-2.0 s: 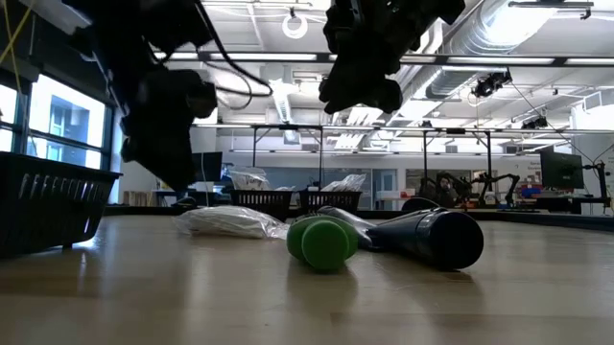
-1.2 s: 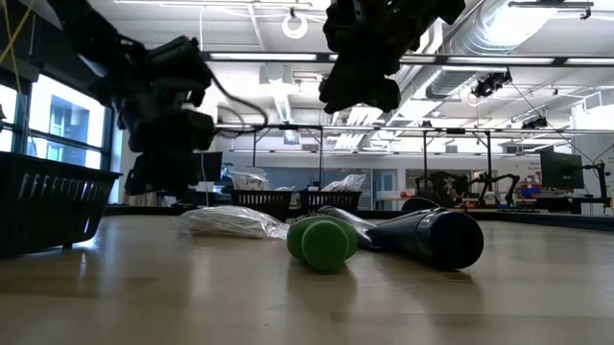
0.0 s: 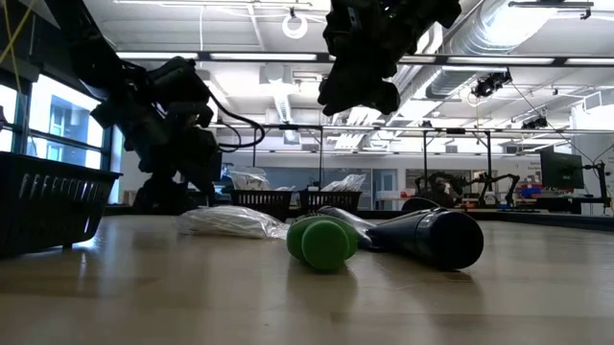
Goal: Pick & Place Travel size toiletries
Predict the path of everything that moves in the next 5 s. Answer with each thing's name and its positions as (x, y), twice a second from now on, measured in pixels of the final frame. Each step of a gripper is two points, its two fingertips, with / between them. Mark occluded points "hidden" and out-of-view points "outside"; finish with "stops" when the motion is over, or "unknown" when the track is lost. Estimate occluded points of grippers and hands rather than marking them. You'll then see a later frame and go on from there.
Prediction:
clear plastic bag of white items: (231, 222) (231, 222) (231, 222) (232, 221) (233, 221) (270, 195) (281, 154) (289, 131) (268, 149) (257, 175) (251, 184)
robot's left gripper: (198, 216)/(211, 194) (204, 229)/(219, 203) (217, 223)/(229, 197) (216, 218)/(221, 208) (218, 210)/(218, 210) (254, 156)/(254, 156) (273, 118)/(273, 118) (277, 100)/(277, 100) (259, 119)/(259, 119) (255, 147)/(255, 147) (253, 147)/(257, 145)
robot's right gripper: (322, 103)/(326, 112) (321, 101)/(325, 110) (320, 102)/(325, 110) (320, 101)/(324, 110) (319, 102)/(324, 111) (319, 100)/(324, 109) (326, 70)/(330, 81) (327, 55)/(331, 66) stops

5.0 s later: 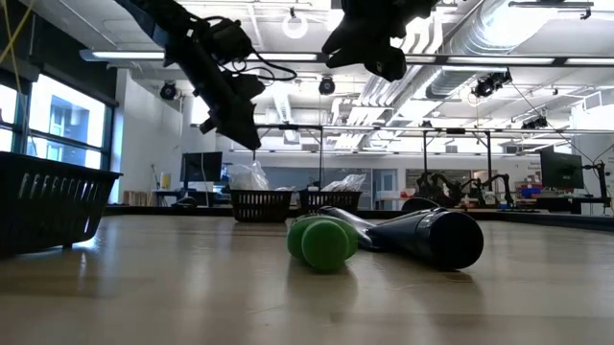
robot's left gripper: (253, 147)/(257, 145) (273, 123)/(278, 117) (277, 117)/(277, 117) (294, 84)/(294, 84) (295, 57)/(295, 57) (293, 38)/(293, 38) (236, 33)/(236, 33) (181, 21)/(181, 21) (168, 14)/(168, 14) (175, 17)/(175, 17) (173, 22)/(173, 22)
robot's right gripper: (325, 52)/(329, 64) (324, 50)/(328, 62) (325, 48)/(328, 60) (325, 48)/(328, 60) (327, 43)/(329, 55) (331, 37)/(332, 50) (321, 47)/(326, 58) (320, 47)/(327, 58) (361, 62)/(361, 62) (404, 90)/(404, 90) (382, 93)/(382, 93)

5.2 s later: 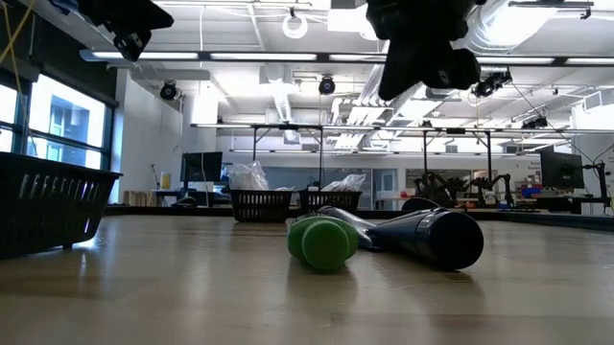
dark toiletry tube: hidden hidden hidden hidden (414, 228) (414, 228) (414, 228) (414, 228) (415, 228) (410, 218) (389, 189)
navy tube with round cap: (428, 238) (428, 238) (429, 238) (432, 239) (445, 241) stops
robot's left gripper: (173, 23)/(173, 23) (173, 23)/(173, 23) (175, 26)/(175, 26) (174, 29)/(174, 29) (174, 33)/(174, 33) (174, 34)/(174, 34) (173, 35)/(173, 35) (173, 35)/(173, 35) (173, 35)/(173, 35) (173, 35)/(173, 35) (188, 21)/(188, 21)
robot's right gripper: (383, 96)/(384, 97) (409, 154)/(434, 173) (423, 216)/(445, 222) (418, 223)/(439, 227) (418, 237)/(441, 239) (418, 237)/(441, 239) (420, 237)/(443, 240) (420, 237)/(444, 240) (426, 238)/(442, 240) (428, 235)/(441, 237) (414, 184)/(425, 188)

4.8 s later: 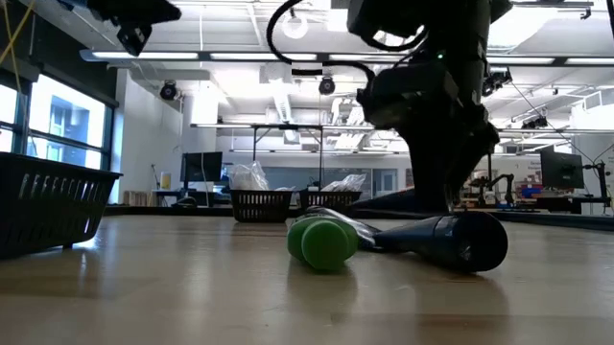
dark toiletry tube: (401, 204) (371, 166) (341, 127) (318, 97) (318, 98) (318, 98) (316, 98) (311, 96) (310, 97) (309, 98) (308, 104)
robot's left gripper: (181, 17)/(181, 17) (186, 45)/(186, 45) (210, 71)/(210, 70) (260, 93)/(260, 92) (272, 101)/(275, 77) (283, 99)/(287, 74) (286, 97)/(291, 70) (284, 104)/(291, 78) stops
robot's right gripper: (426, 211)/(436, 214) (371, 142)/(383, 148) (327, 109)/(339, 115) (328, 109)/(338, 114) (328, 110)/(339, 115) (328, 112)/(339, 116) (327, 111)/(338, 116) (321, 107)/(332, 114) (319, 107)/(329, 114) (319, 107)/(330, 114) (315, 122)/(327, 127)

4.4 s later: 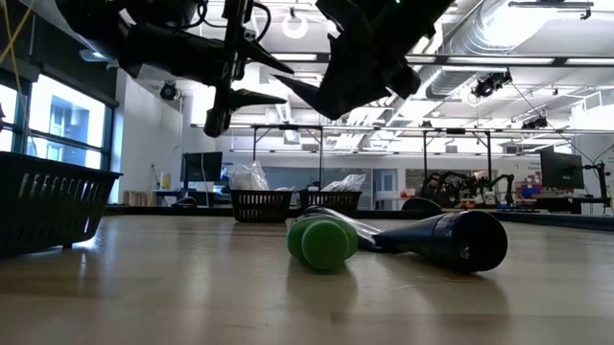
dark toiletry tube: (310, 97) (308, 103) (306, 109) (306, 108) (306, 109) (306, 110) (307, 111) (292, 77) (233, 34) (188, 15) (144, 8)
robot's left gripper: (286, 101)/(293, 74) (286, 101)/(293, 75) (282, 110)/(290, 84) (284, 103)/(288, 92) (286, 98)/(286, 97) (285, 99)/(286, 98) (286, 97)/(286, 97) (283, 67)/(283, 67) (219, 10)/(219, 10) outside outside
robot's right gripper: (319, 107)/(329, 114) (318, 122)/(329, 127) (315, 122)/(326, 127) (313, 120)/(324, 126) (313, 120)/(324, 126) (312, 119)/(326, 126) (315, 114)/(339, 133) (355, 43)/(372, 70) (353, 37)/(369, 58) (352, 39)/(367, 58) (355, 45)/(368, 59)

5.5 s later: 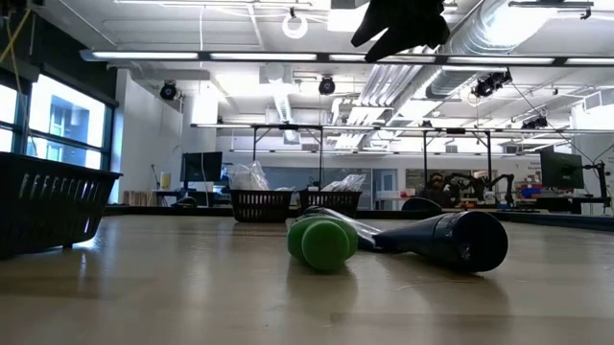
robot's left gripper: outside outside outside outside outside outside outside (186, 2)/outside (229, 60)/(234, 38) (249, 55)/(249, 35) (253, 77)/(252, 59)
robot's right gripper: (355, 45)/(368, 59) (355, 45)/(368, 59) (354, 49)/(367, 62) (354, 49)/(367, 62) (354, 49)/(367, 62) (351, 45)/(364, 59) (350, 43)/(363, 58) (348, 36)/(363, 58) (354, 40)/(371, 62) (367, 51)/(387, 73) (382, 66)/(405, 84)

